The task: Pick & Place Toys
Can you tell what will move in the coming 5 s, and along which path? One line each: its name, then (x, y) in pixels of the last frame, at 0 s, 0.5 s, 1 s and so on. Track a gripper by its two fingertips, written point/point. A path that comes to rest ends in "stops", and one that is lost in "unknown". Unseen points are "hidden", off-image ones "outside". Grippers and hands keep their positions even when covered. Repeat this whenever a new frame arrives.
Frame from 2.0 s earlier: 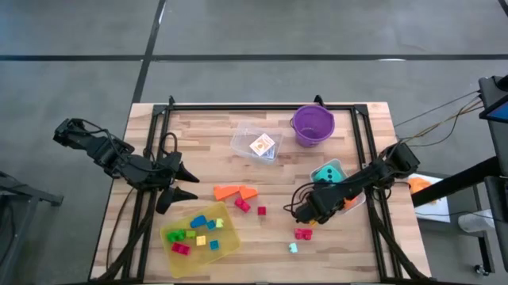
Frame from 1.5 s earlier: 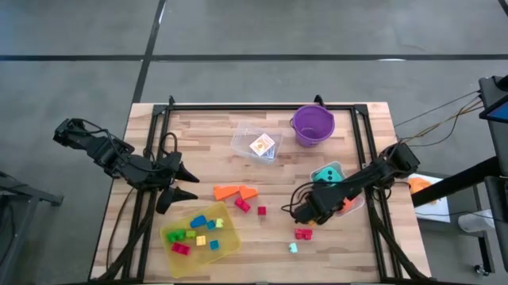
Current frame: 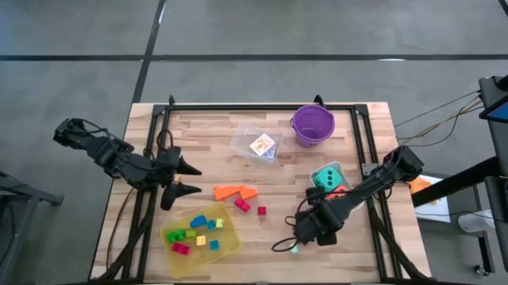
robot's left gripper: (202, 174)/(202, 190) (204, 173)/(203, 189) (204, 170)/(204, 185) (210, 167)/(212, 182) (217, 171)/(218, 181) (231, 173)/(235, 180) (244, 173)/(250, 179) (254, 172)/(261, 178) (256, 172)/(260, 176) (257, 174)/(259, 176) (255, 178)/(257, 180)
robot's right gripper: (319, 223)/(315, 206) (318, 228)/(310, 212) (321, 224)/(313, 211) (314, 222)/(311, 217) (297, 209)/(295, 203) (263, 188)/(264, 182) (258, 176)/(259, 169) (257, 176)/(258, 169) (256, 176)/(257, 169) (255, 180)/(257, 172) (254, 191)/(257, 170)

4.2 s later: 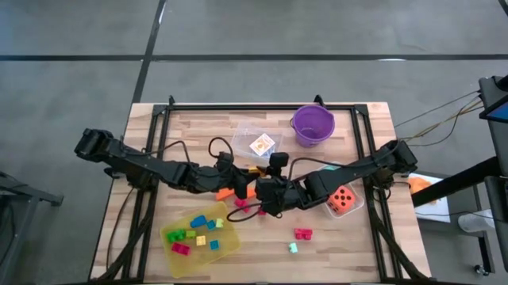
long yellow-orange brick: (256, 171) (258, 174) (247, 180) (228, 197) (216, 222) hidden hidden hidden hidden hidden hidden
robot's left gripper: (257, 172)/(259, 174) (257, 175)/(259, 177) (248, 179)/(250, 182) (225, 196)/(227, 199) (211, 221)/(212, 224) (211, 232)/(214, 235) (213, 236)/(215, 239) (219, 235)/(221, 238) (216, 232)/(218, 235) (215, 228)/(216, 232) (213, 227)/(217, 234)
robot's right gripper: (256, 176)/(257, 169) (253, 189)/(255, 173) (253, 191)/(259, 170) (256, 199)/(264, 179) (264, 201)/(274, 183) stops

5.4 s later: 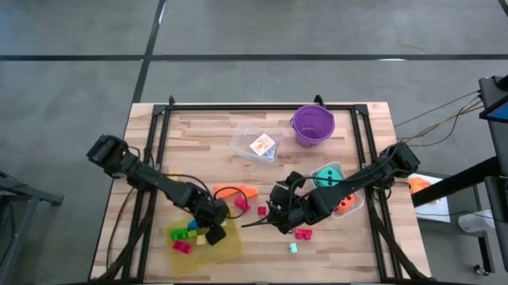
robot's left gripper: (211, 227)/(218, 238) (200, 208)/(208, 223) (177, 169)/(190, 180) (168, 166)/(176, 179) (169, 170)/(180, 180) (170, 176)/(182, 185) (174, 177)/(182, 184) (176, 177)/(179, 181) (179, 174)/(182, 178) (190, 175)/(193, 178) (207, 211)/(208, 215)

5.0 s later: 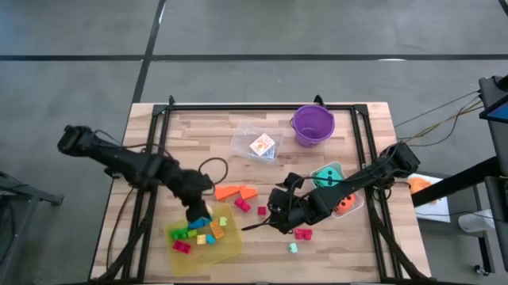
robot's left gripper: (207, 211)/(208, 215) (206, 222)/(208, 226) (208, 220)/(210, 225) (197, 235)/(199, 241) (197, 246)/(198, 252) (194, 250)/(194, 256) (193, 250)/(193, 256) (193, 247)/(193, 258) (191, 246)/(192, 262) (188, 243)/(188, 260) (200, 222)/(201, 239)

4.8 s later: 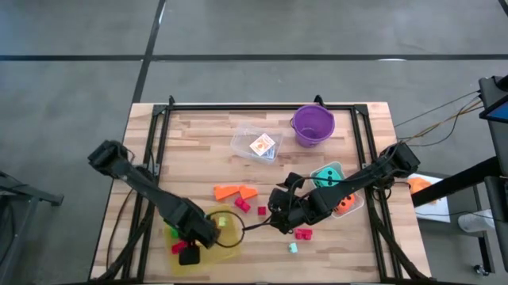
long orange wedge block: (226, 192) (226, 192) (226, 192) (226, 192) (226, 192) (226, 192) (226, 191) (225, 190) (226, 188) (225, 183) (217, 180)
robot's left gripper: (191, 237)/(191, 254) (216, 186)/(223, 201) (223, 179)/(228, 193) (229, 183)/(231, 198) (231, 183)/(233, 198) (229, 181)/(232, 195) (229, 183)/(231, 197) (229, 187)/(230, 193) (232, 185)/(233, 191) (229, 180)/(230, 186) (224, 175)/(226, 181)

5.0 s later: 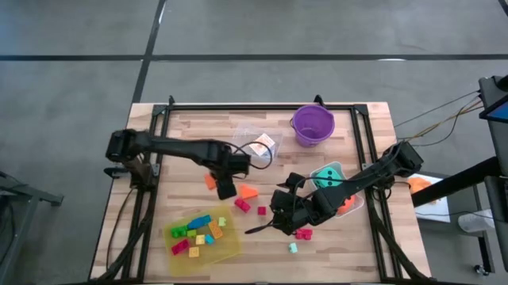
long orange wedge block: (217, 180) (202, 202) (200, 227) (198, 251) (197, 261) stops
robot's left gripper: (224, 175)/(226, 181) (211, 191)/(214, 198) (205, 224)/(208, 231) (203, 244)/(206, 251) (205, 252)/(207, 259) (204, 252)/(205, 259) (204, 251)/(206, 259) (202, 248)/(207, 263) (200, 238)/(207, 257) (212, 198)/(224, 213) (220, 178)/(230, 194)
robot's right gripper: (270, 205)/(277, 185) (270, 205)/(277, 186) (270, 205)/(277, 186) (272, 211)/(279, 192) (272, 213)/(278, 193) (271, 213)/(278, 194) (271, 213)/(277, 194) (271, 213)/(277, 194) (270, 213)/(277, 194) (268, 214)/(276, 195) (277, 212)/(284, 193)

